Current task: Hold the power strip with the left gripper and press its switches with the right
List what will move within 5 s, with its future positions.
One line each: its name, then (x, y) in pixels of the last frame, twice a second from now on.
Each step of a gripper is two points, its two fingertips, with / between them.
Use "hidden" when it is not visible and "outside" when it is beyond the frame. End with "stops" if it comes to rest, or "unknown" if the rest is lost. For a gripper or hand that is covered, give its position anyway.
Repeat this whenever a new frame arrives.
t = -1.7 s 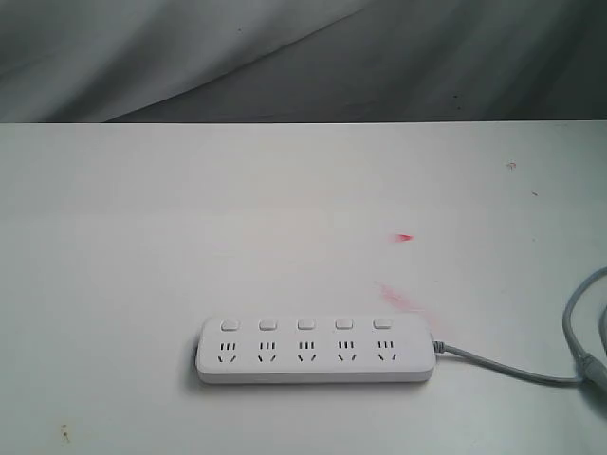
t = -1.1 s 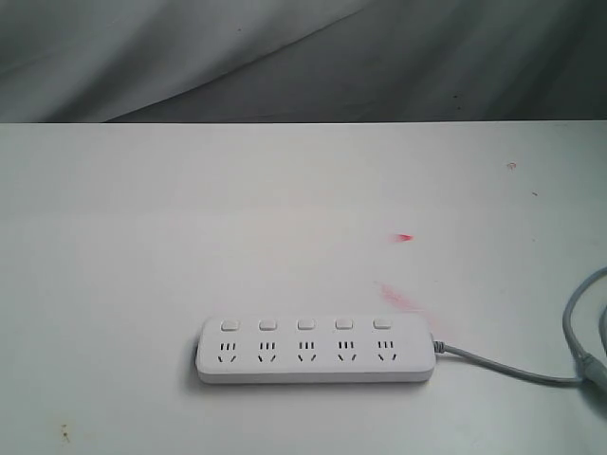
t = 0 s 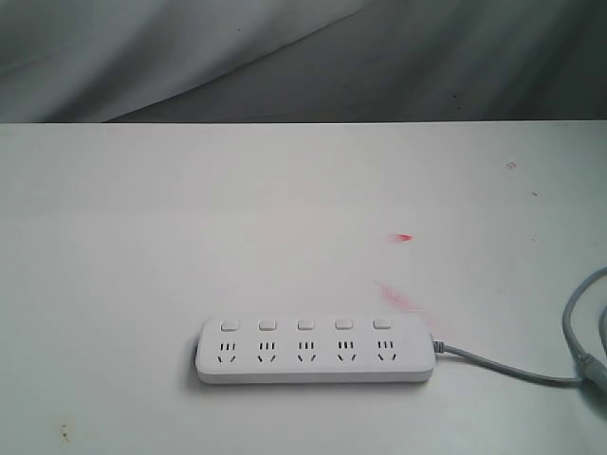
robot's left gripper: outside outside (23, 70)/(23, 70) (24, 143)/(24, 144) (24, 146)/(24, 146) (42, 208)/(42, 209) (106, 290)/(100, 305) (169, 292)/(132, 370) (190, 293)/(162, 365) (202, 278)/(175, 356) (227, 300)/(211, 375)

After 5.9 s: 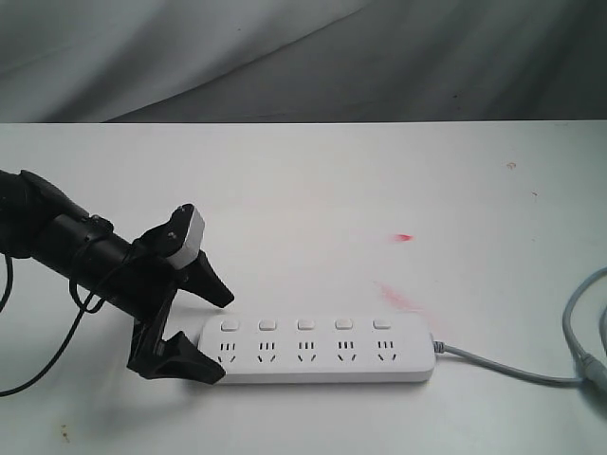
robot's left gripper: (232, 304)/(222, 376) (227, 318)/(217, 371) stops
robot's right gripper: outside outside outside outside outside outside outside outside outside outside (439, 56)/(439, 56)

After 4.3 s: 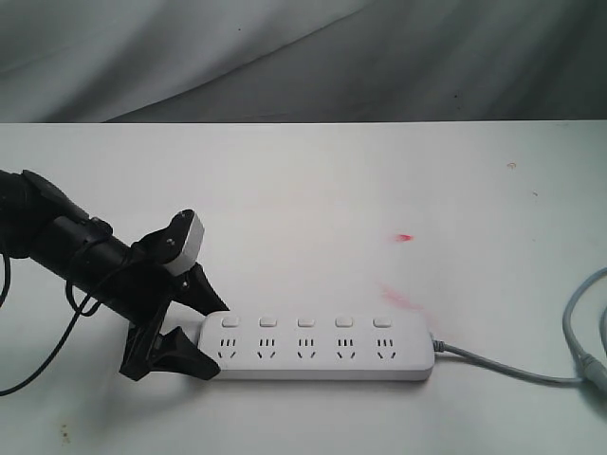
robot's right gripper: outside (491, 20)/(491, 20) (360, 100)/(360, 100) (300, 129)/(326, 94) (289, 191)/(307, 152) (240, 269)/(249, 229) (222, 309)/(229, 265) (223, 309)/(231, 265) (223, 317)/(231, 274) (222, 322)/(233, 281) (227, 317)/(238, 275)

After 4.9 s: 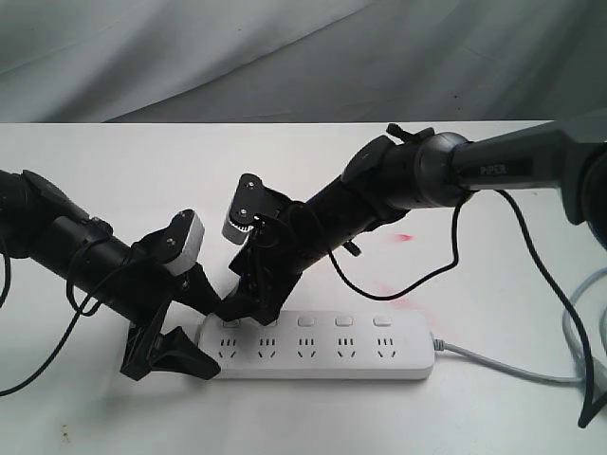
robot's right gripper: (227, 318)/(239, 276) (236, 268)/(243, 221) (256, 292)/(262, 246) (260, 316)/(266, 271) (258, 322)/(265, 278) (258, 319)/(266, 275) (255, 309)/(264, 265) (259, 319)/(269, 276) (260, 325)/(271, 284) (263, 322)/(276, 283) (286, 271)/(294, 228)

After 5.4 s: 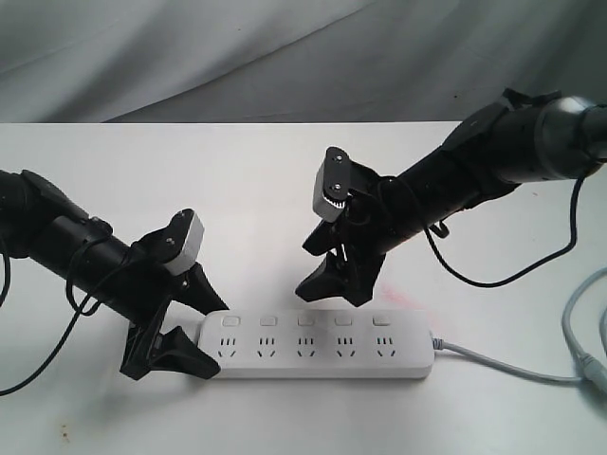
robot's right gripper: (300, 294)/(306, 252) (300, 307)/(305, 265) (291, 325)/(295, 282) (289, 313)/(295, 271) (295, 319)/(303, 277) (303, 319)/(311, 278) (298, 317)/(306, 276) (317, 290)/(323, 249) (328, 310)/(333, 268) (332, 314)/(337, 271) (330, 324)/(339, 284)

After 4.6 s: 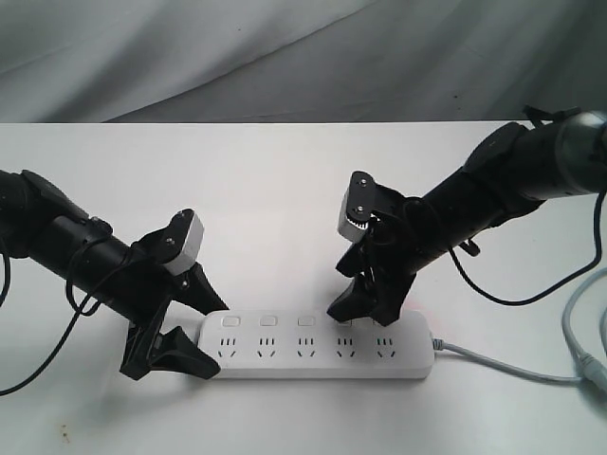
robot's right gripper: (333, 318)/(340, 276) (330, 324)/(339, 285) (337, 323)/(347, 286) (342, 323)/(352, 285) (360, 276)/(367, 234) (364, 292)/(371, 248) (364, 303)/(370, 260) (367, 303)/(374, 261) (372, 313)/(379, 270) (373, 312)/(381, 269) (366, 323)/(375, 283)

